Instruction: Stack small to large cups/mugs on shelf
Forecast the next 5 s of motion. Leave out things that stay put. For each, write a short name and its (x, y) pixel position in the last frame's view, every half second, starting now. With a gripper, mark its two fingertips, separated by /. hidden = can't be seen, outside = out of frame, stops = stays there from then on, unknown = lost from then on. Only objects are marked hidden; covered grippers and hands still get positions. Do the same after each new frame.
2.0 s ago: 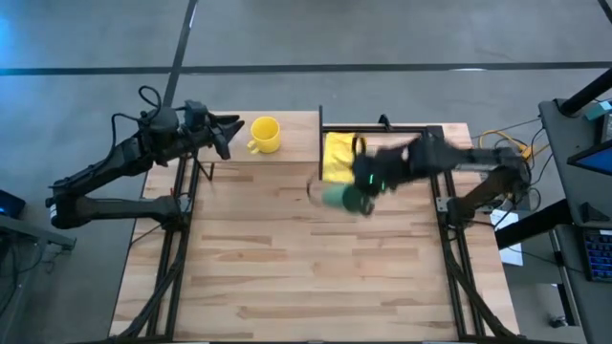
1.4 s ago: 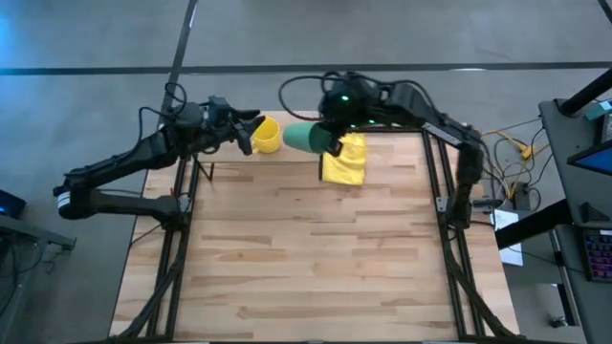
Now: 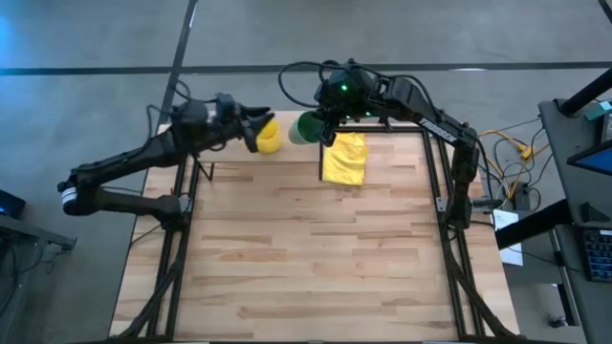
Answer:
robot's left gripper: (270, 109)/(273, 114) (257, 106)/(261, 110) (279, 119)/(283, 122) (288, 128)/(292, 131) (293, 130)/(297, 133) (294, 131)/(297, 134) (286, 125)/(290, 128) (266, 113)/(269, 117) (266, 113)/(269, 117) (267, 113)/(269, 117) (258, 111)/(261, 115)
robot's right gripper: (314, 114)/(314, 114) (313, 119)/(313, 119) (314, 118)/(314, 118) (314, 118)/(314, 118) (312, 116)/(312, 116) (307, 112)/(307, 112) (313, 117)/(313, 117) (307, 122)/(307, 122) (306, 122)/(307, 120) (303, 117)/(306, 113) (329, 117)/(330, 114)

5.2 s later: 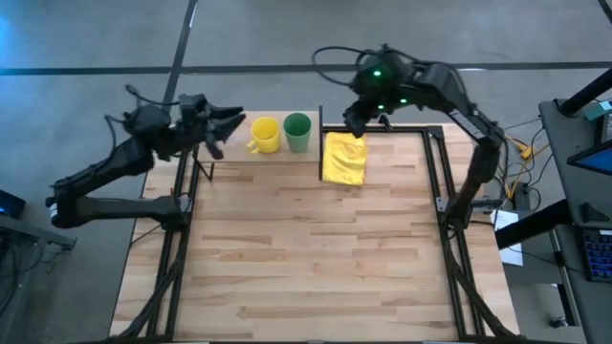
robot's left gripper: (243, 108)/(245, 113) (222, 124)/(223, 126) (187, 123)/(188, 124) (179, 134)/(179, 135) (178, 140)/(178, 141) (186, 148)/(187, 150) (218, 160)/(218, 161) (230, 169)/(230, 170) (235, 172)/(235, 172) (236, 175)/(236, 176) (238, 180)/(238, 181)
robot's right gripper: (343, 116)/(345, 113) (370, 127)/(370, 127) (384, 132)/(384, 132) (420, 130)/(420, 130) (406, 146)/(406, 146) (408, 156)/(408, 156) (402, 167)/(402, 167) (400, 174)/(400, 174) (397, 177)/(397, 177) (392, 183)/(392, 183) (389, 188)/(389, 188)

